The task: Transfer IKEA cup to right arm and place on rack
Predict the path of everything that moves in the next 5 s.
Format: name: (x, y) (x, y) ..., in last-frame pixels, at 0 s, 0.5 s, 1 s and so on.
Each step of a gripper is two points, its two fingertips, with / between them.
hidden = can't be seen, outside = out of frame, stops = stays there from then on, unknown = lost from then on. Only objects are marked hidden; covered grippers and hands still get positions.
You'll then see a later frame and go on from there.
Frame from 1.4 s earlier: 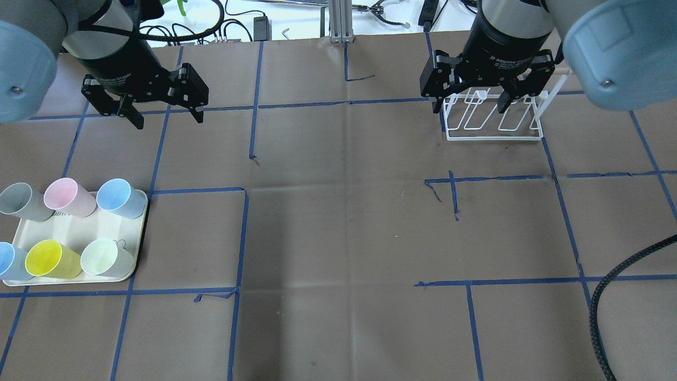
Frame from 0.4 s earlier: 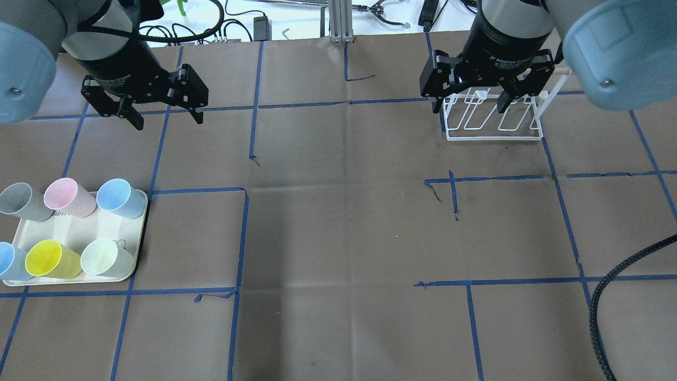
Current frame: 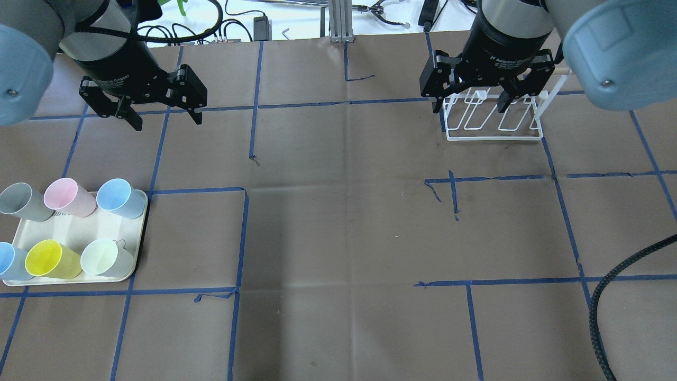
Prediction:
light blue cup: (122, 199) (122, 199) (122, 199) (122, 199) (122, 199) (122, 199) (122, 199) (122, 199) (109, 192) (84, 178) (120, 137)
robot's left gripper: (142, 126)/(197, 120) (101, 135)/(156, 129) (36, 158)/(89, 153) (56, 167)/(103, 163) (87, 175)/(128, 172) (105, 184)/(143, 181) (114, 198)/(151, 195) (118, 199)/(148, 196) (130, 199)/(132, 198) (104, 178)/(105, 178) (86, 123)/(87, 123)
robot's right gripper: (437, 109)/(496, 109) (437, 109)/(496, 109) (436, 112)/(494, 113) (435, 115)/(494, 116) (435, 115)/(494, 116) (436, 115)/(494, 116) (436, 115)/(494, 116) (436, 115)/(494, 116) (434, 114)/(492, 115) (424, 102)/(479, 104) (405, 90)/(457, 94)

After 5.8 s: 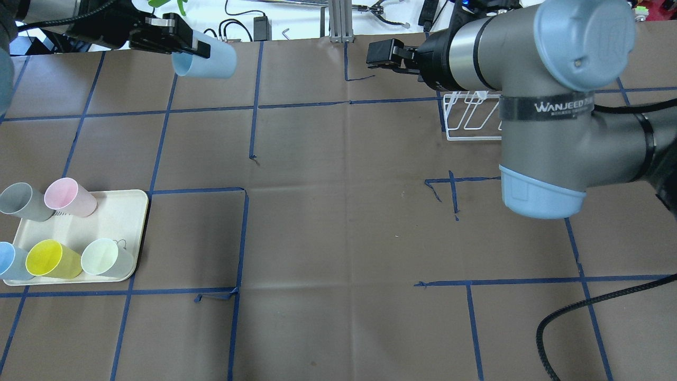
light blue cup: (205, 58) (253, 60) (287, 70) (300, 79) (308, 85) (320, 97) stops
robot's left gripper: (207, 53)/(208, 52) (258, 55)/(259, 55) (295, 80)/(295, 81) (306, 88)/(307, 88) (316, 94)/(317, 94) (327, 107)/(328, 108) stops
robot's right gripper: (372, 62)/(417, 75) (371, 45)/(406, 77) (386, 46)/(398, 94) (394, 81)/(389, 129) (379, 84)/(376, 133) (362, 85)/(362, 133) (352, 71)/(352, 120) (343, 69)/(345, 117) (336, 65)/(339, 113) (333, 69)/(336, 109) (332, 71)/(334, 105)

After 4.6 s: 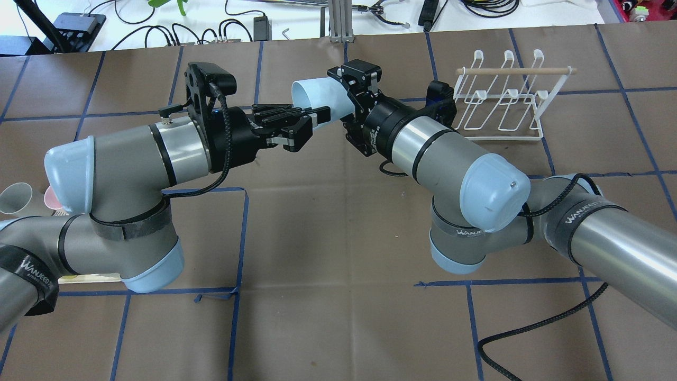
light blue cup: (324, 99) (324, 98) (326, 96) (337, 88) (381, 56) (423, 44) (447, 34) (471, 25) (479, 28) (482, 37) (481, 51)
robot's left gripper: (329, 112)/(329, 112) (325, 108)/(327, 108) (300, 101)/(326, 110) (249, 92)/(281, 96) (181, 108)/(220, 98) (143, 139)/(189, 126) (102, 151)/(157, 140) (89, 134)/(149, 125) (135, 116)/(190, 108) (141, 115)/(196, 109) (136, 116)/(191, 110)
robot's right gripper: (332, 71)/(335, 106) (332, 71)/(334, 105) (332, 70)/(334, 103) (346, 58)/(347, 92) (393, 23)/(399, 55) (431, 9)/(449, 32) (467, 3)/(494, 14) outside outside (478, 11)/(505, 13) (476, 23)/(503, 26)

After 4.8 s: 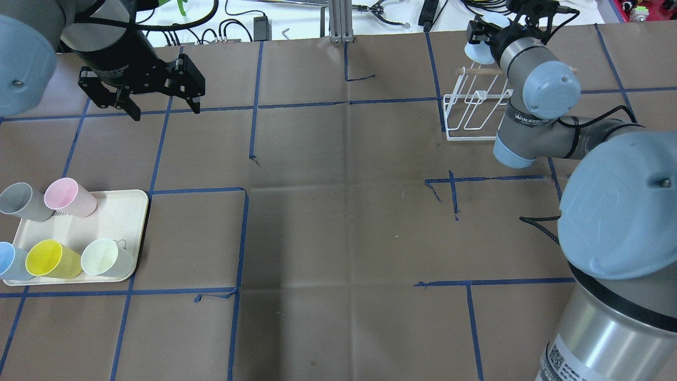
light blue cup: (482, 47) (479, 56) (476, 65) (475, 68) (475, 68) (475, 68) hidden hidden hidden hidden (475, 68)
pale greenish-white cup: (107, 258) (107, 258) (107, 258) (107, 258) (107, 258) (107, 258) (107, 258) (107, 259) (100, 260) (80, 238) (69, 177)
robot's left gripper: (141, 115)/(195, 109) (120, 118)/(174, 113) (63, 164)/(117, 161) (44, 231)/(92, 228) (62, 251)/(106, 248) (86, 248)/(127, 247) (100, 252)/(139, 252) (104, 262)/(129, 261) (114, 261)/(115, 261) (92, 237)/(93, 237) (69, 173)/(70, 173)
robot's right gripper: (478, 18)/(504, 21) (471, 26)/(505, 29) (463, 16)/(502, 19) outside outside outside outside/(427, 18) outside/(410, 22) outside/(395, 25) (366, 12)/(387, 60) (376, 51)/(392, 98)

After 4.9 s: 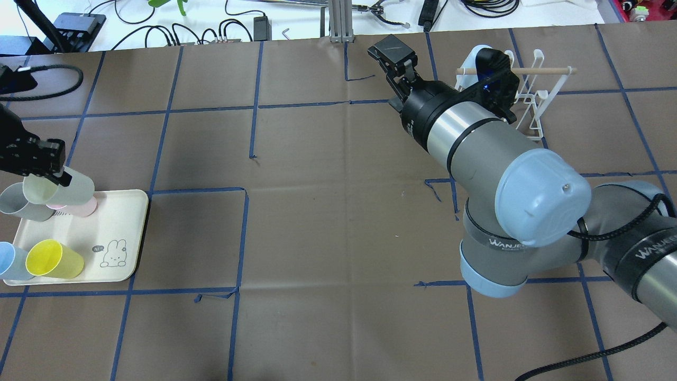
pale greenish-white cup: (58, 186) (119, 131) (180, 76) (238, 29) (274, 55) (300, 80) (302, 86) (305, 93) stops
robot's left gripper: (67, 184)/(68, 184) (117, 127)/(118, 127) (180, 52)/(181, 52) (233, 29)/(233, 29) (272, 64)/(273, 64) (300, 96)/(301, 97) (305, 111)/(306, 111) stops
robot's right gripper: (375, 49)/(392, 96) (377, 54)/(391, 103) (377, 54)/(388, 105) (377, 52)/(386, 103) (374, 51)/(381, 104) (371, 59)/(377, 111) (350, 84)/(360, 134) (333, 80)/(344, 132) (320, 70)/(332, 121) (312, 58)/(324, 108) (307, 63)/(320, 113)

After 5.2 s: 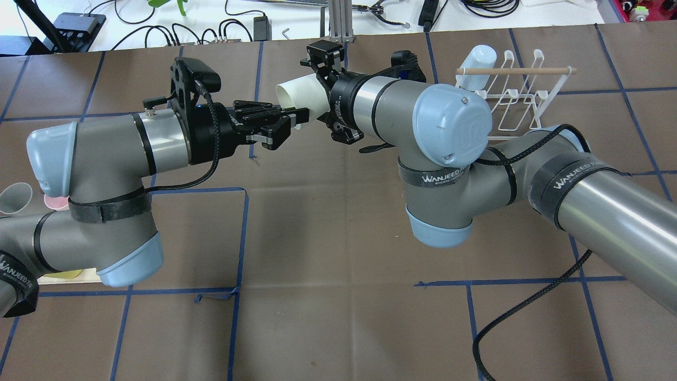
pale greenish-white cup: (307, 97) (305, 98) (306, 100) (302, 101) (299, 100) (304, 95) (339, 68) (397, 47) (463, 26) (536, 9) (561, 6)
robot's left gripper: (307, 113)/(308, 113) (307, 113)/(308, 113) (307, 113)/(307, 113) (303, 109)/(309, 113) (281, 104)/(309, 116) (238, 99)/(268, 102) (178, 108)/(214, 96) (151, 129)/(196, 114) (142, 138)/(195, 128) stops
robot's right gripper: (307, 64)/(320, 113) (307, 69)/(320, 116) (307, 77)/(316, 113) (299, 79)/(310, 114) (299, 79)/(310, 114) (303, 73)/(313, 108) (341, 41)/(349, 77) (399, 12)/(413, 45) outside/(496, 19) outside outside

